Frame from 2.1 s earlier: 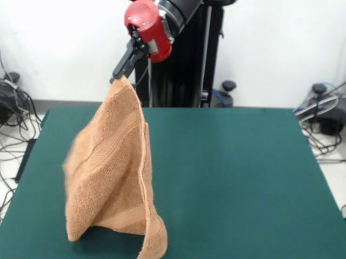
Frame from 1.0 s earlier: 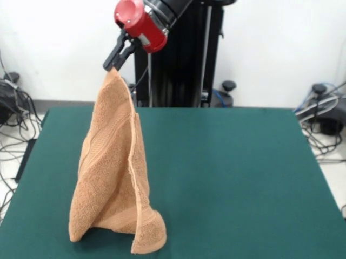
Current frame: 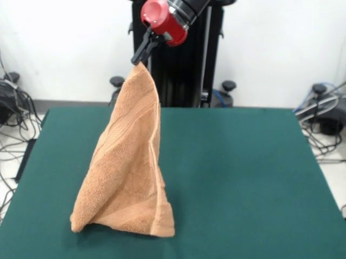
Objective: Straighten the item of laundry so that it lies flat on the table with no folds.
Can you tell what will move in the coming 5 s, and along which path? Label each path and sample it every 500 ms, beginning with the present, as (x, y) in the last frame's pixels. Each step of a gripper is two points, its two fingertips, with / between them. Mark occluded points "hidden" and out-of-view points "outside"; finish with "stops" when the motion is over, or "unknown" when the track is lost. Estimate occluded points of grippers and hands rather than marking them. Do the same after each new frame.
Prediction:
orange towel: (128, 165) (144, 169) (142, 163) (142, 163) (140, 165) (139, 165) (139, 164) (138, 164) (137, 164) (137, 166) (135, 169)
gripper: (140, 66)/(140, 66) (153, 71)/(153, 71) (155, 73)/(155, 73) (154, 73)/(154, 73) (159, 77)/(159, 77) (163, 81)/(163, 81) (162, 84)/(162, 84) (160, 84)/(160, 84) (159, 88)/(159, 88) stops

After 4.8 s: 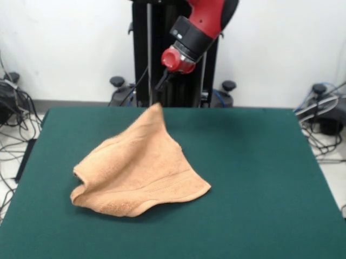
gripper: (160, 91)/(160, 91) (158, 88)/(158, 88) (158, 82)/(158, 82) (158, 80)/(158, 80) (160, 81)/(160, 81) (162, 84)/(162, 84) (161, 89)/(161, 89) (168, 92)/(156, 94) (169, 100)/(158, 103) (162, 92)/(149, 96) (151, 88)/(136, 92)

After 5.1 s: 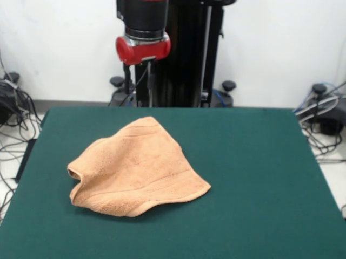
gripper: (149, 89)/(134, 94) (141, 97)/(124, 101) (125, 106)/(107, 110) (116, 121)/(98, 126) (108, 137)/(88, 143) (90, 143)/(68, 149) (86, 148)/(65, 156) (86, 153)/(66, 160) (94, 155)/(75, 164) (97, 156)/(78, 164) (97, 156)/(78, 165)

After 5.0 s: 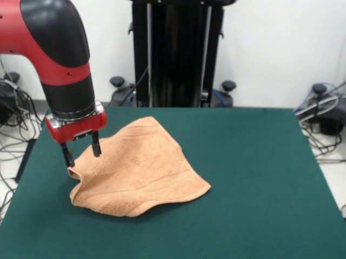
gripper: (97, 156)/(78, 165) (103, 158)/(86, 166) (102, 157)/(85, 166) (99, 156)/(83, 165) (95, 157)/(78, 166) (91, 161)/(74, 169) (89, 163)/(70, 171) (85, 168)/(66, 177) (88, 173)/(70, 182) (100, 176)/(83, 186) (106, 180)/(90, 190)

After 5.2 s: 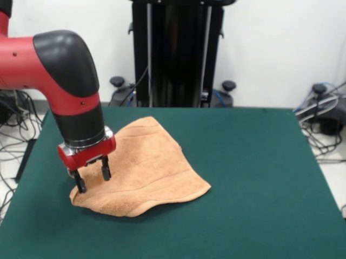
gripper: (107, 181)/(90, 190) (102, 179)/(85, 188) (99, 178)/(82, 187) (91, 174)/(75, 183) (81, 173)/(65, 181) stops

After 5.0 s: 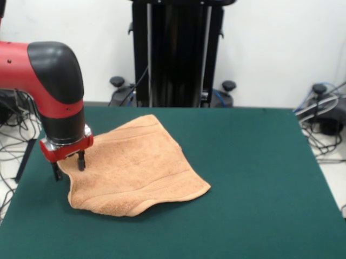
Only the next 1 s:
gripper: (81, 170)/(65, 179) (75, 173)/(71, 175) (73, 175)/(73, 175)

